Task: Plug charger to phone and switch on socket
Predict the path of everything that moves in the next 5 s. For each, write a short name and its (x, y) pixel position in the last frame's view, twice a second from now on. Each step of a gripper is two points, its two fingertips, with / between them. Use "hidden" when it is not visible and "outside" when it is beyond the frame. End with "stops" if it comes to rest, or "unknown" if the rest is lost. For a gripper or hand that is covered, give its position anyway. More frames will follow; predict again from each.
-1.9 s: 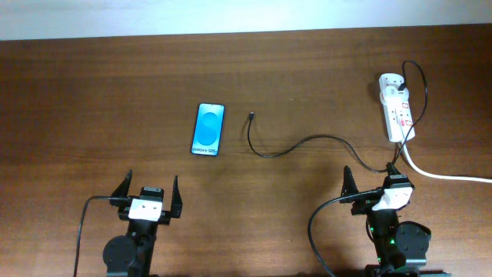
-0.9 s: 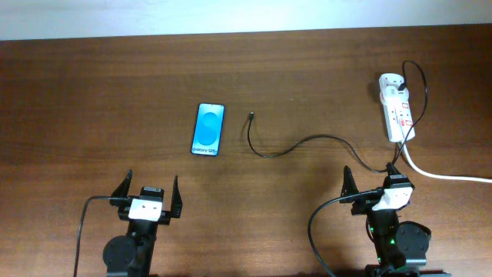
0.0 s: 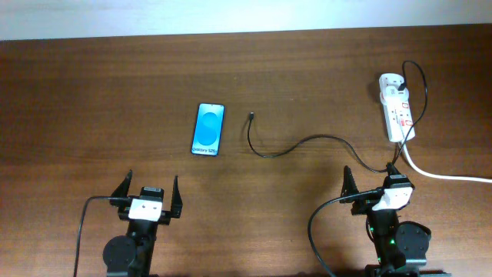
robot's left gripper: (132, 172)/(174, 178) (132, 172)/(174, 178) (131, 172)/(174, 178) (135, 171)/(178, 178) (131, 160)/(175, 168) (130, 137)/(175, 148) (155, 98)/(191, 110) (168, 86)/(203, 94) (191, 115)/(225, 120) (191, 126)/(224, 131) (196, 127)/(222, 130)

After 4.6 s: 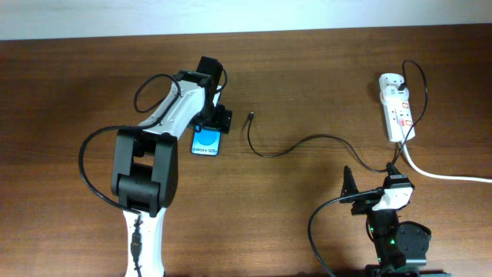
blue-screen smartphone: (208, 129) (208, 121) (209, 113) (225, 117) (217, 98) (205, 98) (210, 106) (213, 105) (225, 108) (228, 111) (226, 116)
robot's left gripper: (192, 126)/(224, 131) (197, 125)/(222, 127) (198, 111)/(223, 111) (215, 120)/(239, 107) (220, 114)/(229, 87) (208, 109)/(216, 82) (205, 113)/(229, 101) (207, 114)/(226, 95) (221, 117)/(231, 92) (222, 123)/(234, 100) (222, 127)/(235, 104)
robot's right gripper: (347, 167)/(387, 164) (347, 167)/(387, 164) (347, 167)/(387, 164) (347, 167)/(387, 164) (347, 167)/(387, 164) (347, 167)/(387, 164) (345, 166)/(385, 161) (331, 137)/(360, 130) (267, 102)/(279, 104) (254, 112)/(265, 118) (236, 112)/(244, 118)

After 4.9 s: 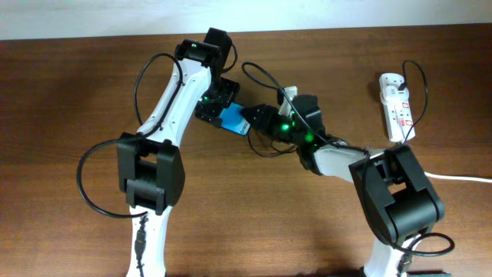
blue-screen smartphone: (225, 115) (229, 119) (234, 118) (251, 106) (260, 66) (257, 46) (244, 48) (221, 63) (203, 79) (202, 85) (204, 86)
robot's left gripper: (220, 125)/(232, 103) (223, 128)/(235, 105) (225, 128)/(237, 105) (216, 110)/(216, 110) (235, 74)/(235, 74) (230, 60)/(235, 38) (237, 38)/(239, 29) (227, 30)/(227, 28) (205, 63)/(206, 63) (204, 68)/(205, 67) (203, 69)/(204, 68)
robot's right gripper: (242, 111)/(250, 117) (236, 117)/(241, 122) (236, 118)/(237, 119) (263, 112)/(264, 112) (268, 60)/(268, 60) (265, 43)/(265, 43) (247, 51)/(247, 51) (246, 42)/(252, 72) (284, 97)/(304, 108) (247, 121)/(255, 126) (245, 124)/(245, 124)

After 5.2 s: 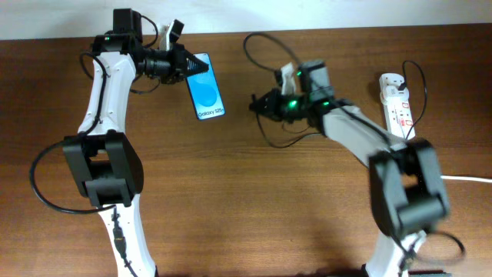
blue-screen smartphone: (204, 86) (216, 59) (227, 39) (227, 41) (229, 42) (232, 42) (233, 41) (232, 41) (228, 41) (230, 42) (232, 47)
robot's left gripper: (206, 68)/(207, 67) (211, 26)/(211, 25) (228, 17)/(228, 16) (226, 21)/(226, 20) (230, 21)/(230, 20) (233, 20)/(233, 19) (234, 21)/(234, 20) (235, 20)/(235, 19) (229, 20)/(229, 19) (232, 20)/(232, 19) (237, 24)/(237, 23)
robot's right gripper: (251, 109)/(251, 109) (243, 105)/(243, 105) (239, 97)/(239, 97) (243, 93)/(243, 93) stops

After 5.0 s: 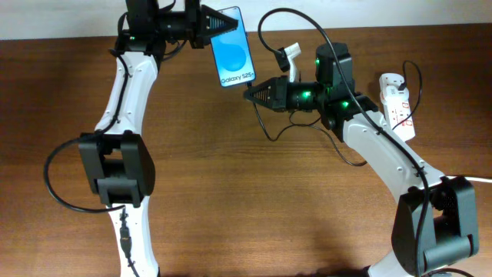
blue-screen smartphone: (232, 47) (224, 43) (225, 44) (226, 45) (227, 45) (232, 46) (233, 46) (230, 45) (225, 71) (221, 96) (224, 108)
black charger cable: (338, 132) (334, 134) (334, 134) (334, 134) (334, 134) (334, 134) (334, 134) (334, 134) (332, 140) (330, 146) (330, 147)
robot's left gripper: (236, 25)/(236, 24) (225, 20)/(225, 19) (227, 22)/(227, 21) (227, 21)/(227, 21) (229, 24)/(229, 23) (237, 24)/(237, 24) (243, 22)/(243, 22) (235, 26)/(235, 25) (238, 31)/(238, 30) (225, 80)/(226, 80) (228, 99)/(229, 99)
robot's right gripper: (246, 94)/(246, 94) (233, 107)/(233, 107) (234, 102)/(234, 102) (233, 103)/(233, 103) (235, 102)/(235, 102) (235, 102)/(235, 102) (235, 98)/(235, 98) (236, 97)/(236, 97) (247, 98)/(252, 100) (280, 99)/(288, 103) (274, 105)/(286, 109)

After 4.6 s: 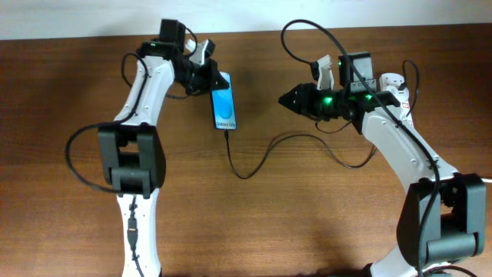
blue-screen smartphone: (223, 101) (224, 109) (225, 118) stops
robot's left gripper: (226, 84)/(227, 84) (230, 102)/(231, 101) (223, 106)/(236, 101) (193, 106)/(210, 103) (155, 35)/(197, 32) stops
robot's right gripper: (280, 100)/(289, 104) (274, 105)/(286, 109) (275, 105)/(288, 109) (275, 106)/(288, 109) (389, 90)/(432, 99) (476, 98)/outside (431, 110)/(436, 114) (417, 103)/(423, 107) (410, 98)/(419, 102) (406, 102)/(416, 107) (406, 103)/(415, 109)

